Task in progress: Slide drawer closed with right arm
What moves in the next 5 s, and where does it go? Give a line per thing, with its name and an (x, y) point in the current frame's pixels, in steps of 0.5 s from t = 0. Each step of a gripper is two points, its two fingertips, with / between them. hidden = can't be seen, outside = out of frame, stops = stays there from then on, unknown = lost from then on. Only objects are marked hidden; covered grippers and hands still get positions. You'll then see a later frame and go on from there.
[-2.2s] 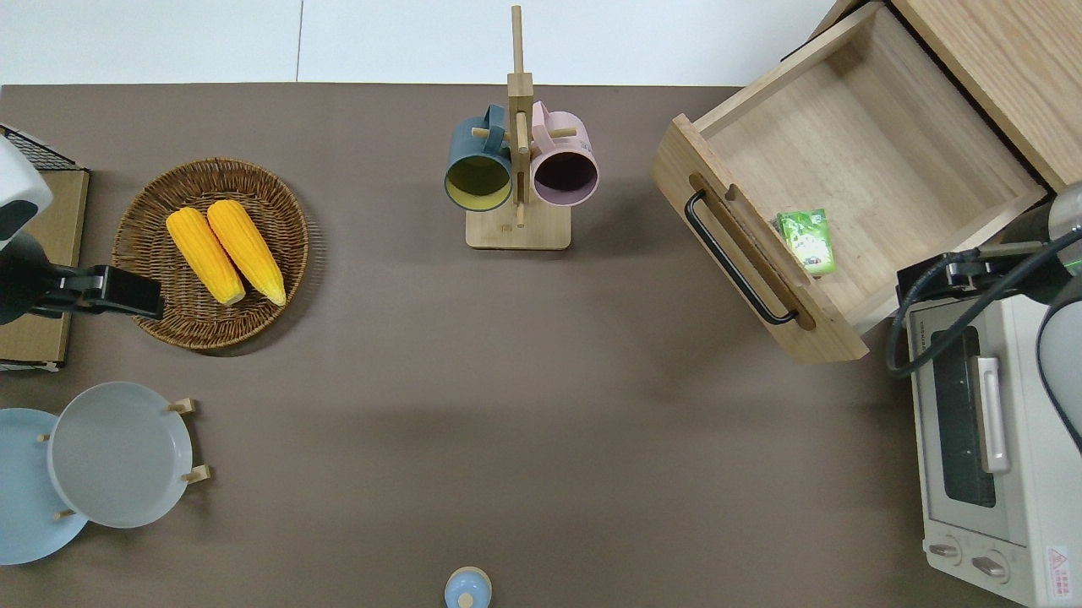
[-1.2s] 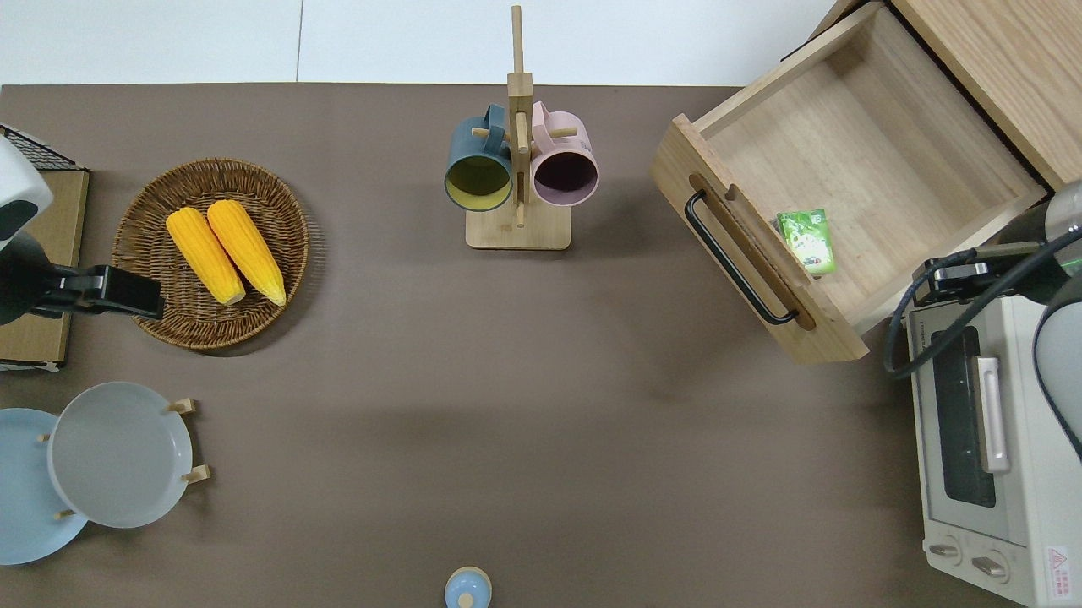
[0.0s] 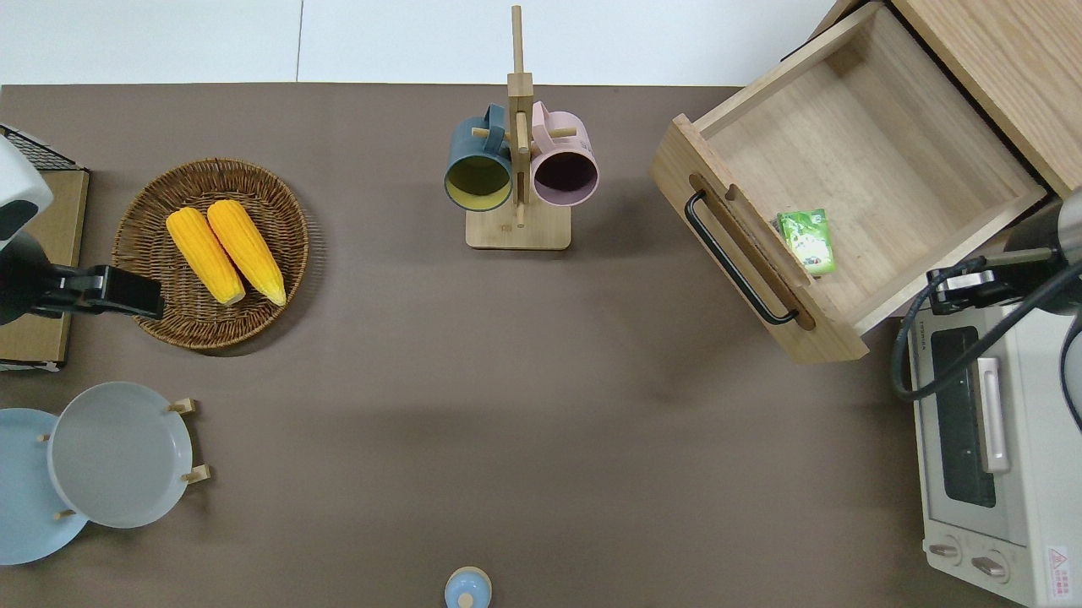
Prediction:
wooden drawer with black handle: (849, 186) (849, 186) (849, 186) (849, 186) (849, 186) (849, 186) (849, 186) (849, 186) (866, 173) (904, 147) (940, 122)
robot's right gripper: (944, 305)/(943, 305) (926, 318)/(925, 318) (873, 341)/(872, 341) (824, 357)/(823, 357) (742, 361)/(741, 360) (693, 331)/(693, 331) (688, 308)/(687, 307) (695, 293)/(694, 292) (705, 279)/(705, 279) (742, 251)/(741, 251) (787, 232)/(786, 232)

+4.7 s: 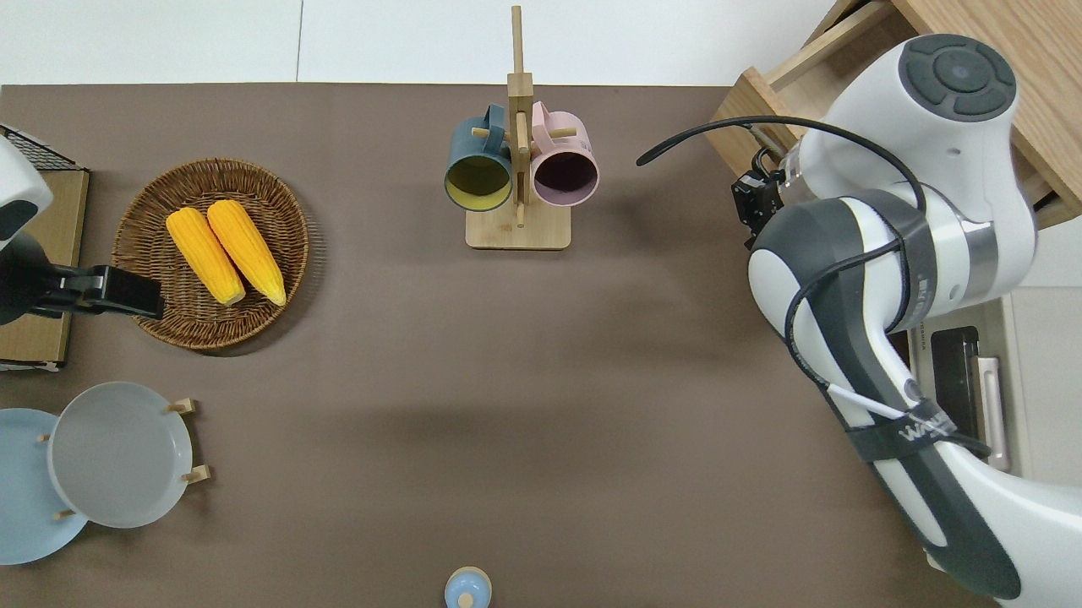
wooden drawer with black handle: (918, 139) (952, 114) (985, 90) (1011, 72) (1020, 66) (1029, 60) stops
robot's right gripper: (757, 244)/(757, 243) (806, 224)/(806, 224) (841, 212)/(841, 212) (860, 207)/(859, 206) (869, 200)/(869, 200) (871, 199)/(870, 198) (863, 197)/(862, 196) (824, 210)/(823, 209) (795, 224)/(794, 224) (867, 256)/(866, 256) (934, 287)/(933, 287)

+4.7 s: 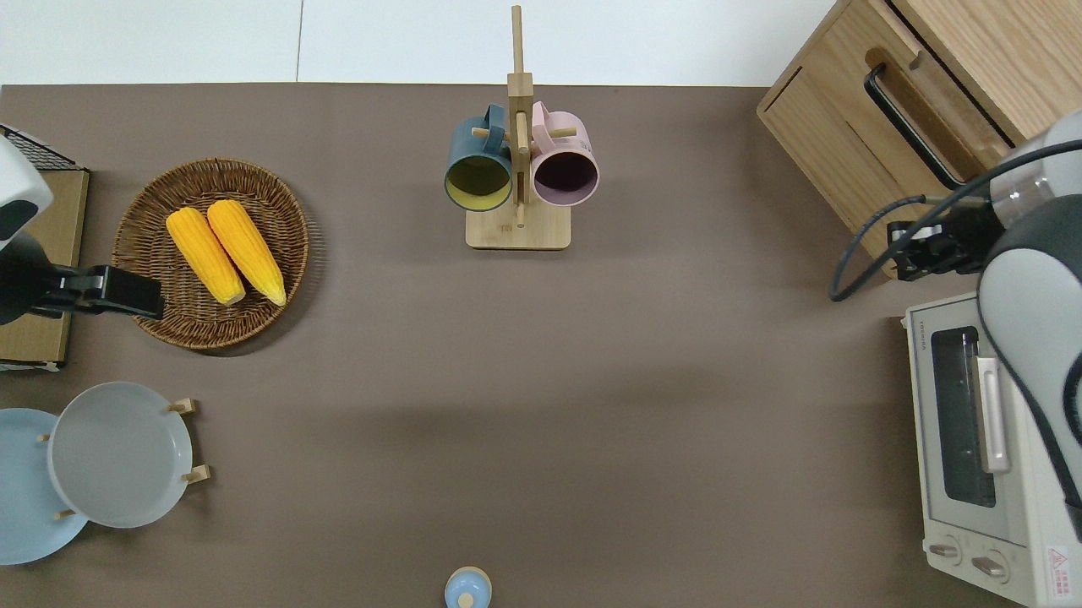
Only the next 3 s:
robot's right gripper: (906, 270)/(905, 270) (940, 292)/(939, 292) (950, 294)/(949, 294) (942, 290)/(941, 290) (942, 289)/(937, 290) (971, 284)/(906, 290) (982, 280)/(895, 279)

